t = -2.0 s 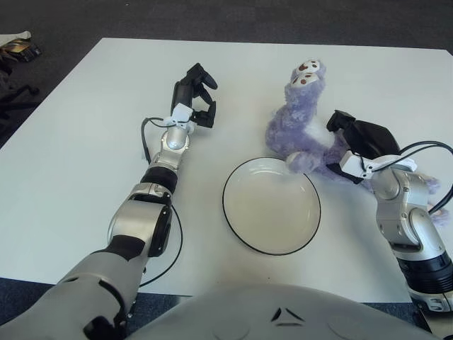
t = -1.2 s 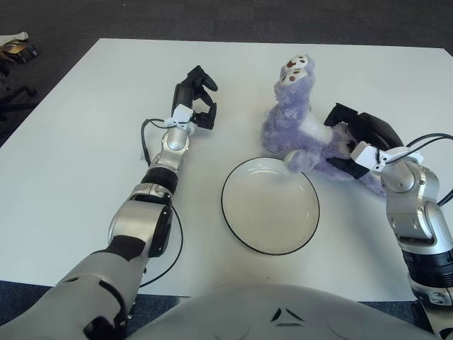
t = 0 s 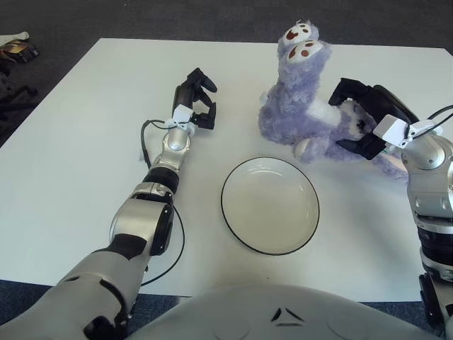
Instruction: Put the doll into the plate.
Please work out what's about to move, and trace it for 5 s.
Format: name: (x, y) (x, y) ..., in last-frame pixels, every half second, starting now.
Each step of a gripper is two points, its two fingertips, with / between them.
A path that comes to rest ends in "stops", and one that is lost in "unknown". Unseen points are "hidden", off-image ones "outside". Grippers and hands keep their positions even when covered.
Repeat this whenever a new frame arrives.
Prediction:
purple plush rabbit doll: (319, 114) (315, 110) (307, 113) (299, 118) (290, 123) (287, 126) (284, 128) (278, 137) (273, 147) (256, 156) (258, 161)
right gripper: (336, 142)/(331, 104) (334, 140)/(327, 100) (328, 144)/(319, 103) (321, 151)/(311, 108) (315, 157)/(302, 112) (312, 161)/(298, 116) (310, 164)/(296, 118) (306, 166)/(293, 121) (303, 166)/(289, 122) (304, 166)/(287, 120) (306, 171)/(285, 118)

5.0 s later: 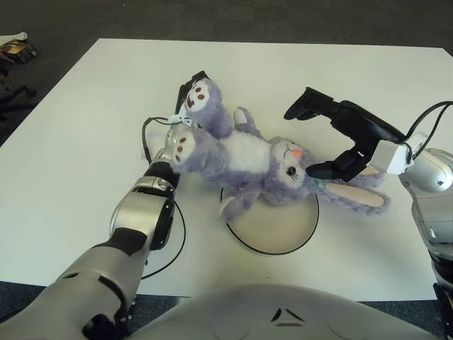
purple plush rabbit doll: (258, 161) (258, 174) (258, 169) stops
left gripper: (217, 106)/(217, 94) (217, 106)/(217, 94) (217, 106)/(217, 95) (217, 106)/(218, 94) (216, 105)/(217, 94) (214, 104)/(216, 93) (212, 102)/(215, 92) (209, 99)/(211, 90) (207, 99)/(208, 90) (204, 101)/(206, 93) (202, 103)/(205, 95)
right gripper: (306, 171)/(285, 118) (310, 176)/(285, 123) (321, 177)/(294, 125) (327, 164)/(304, 115) (333, 142)/(319, 100) (339, 124)/(333, 90) (346, 106)/(347, 80) (359, 87)/(360, 77) (366, 86)/(366, 81) (365, 92)/(364, 88) (359, 101)/(358, 97)

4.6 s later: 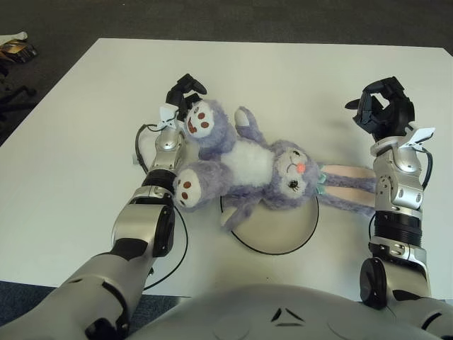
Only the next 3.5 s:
left gripper: (203, 101)/(205, 93) (201, 104)/(205, 96) (199, 106)/(204, 98) (197, 109)/(204, 100) (196, 116)/(202, 101) (201, 135)/(199, 101) stops
right gripper: (365, 93)/(363, 90) (358, 103)/(356, 99) (352, 113)/(349, 108) (346, 121)/(343, 116) (341, 126)/(339, 121) (337, 127)/(338, 123) (338, 126)/(339, 120) (338, 125)/(339, 119)

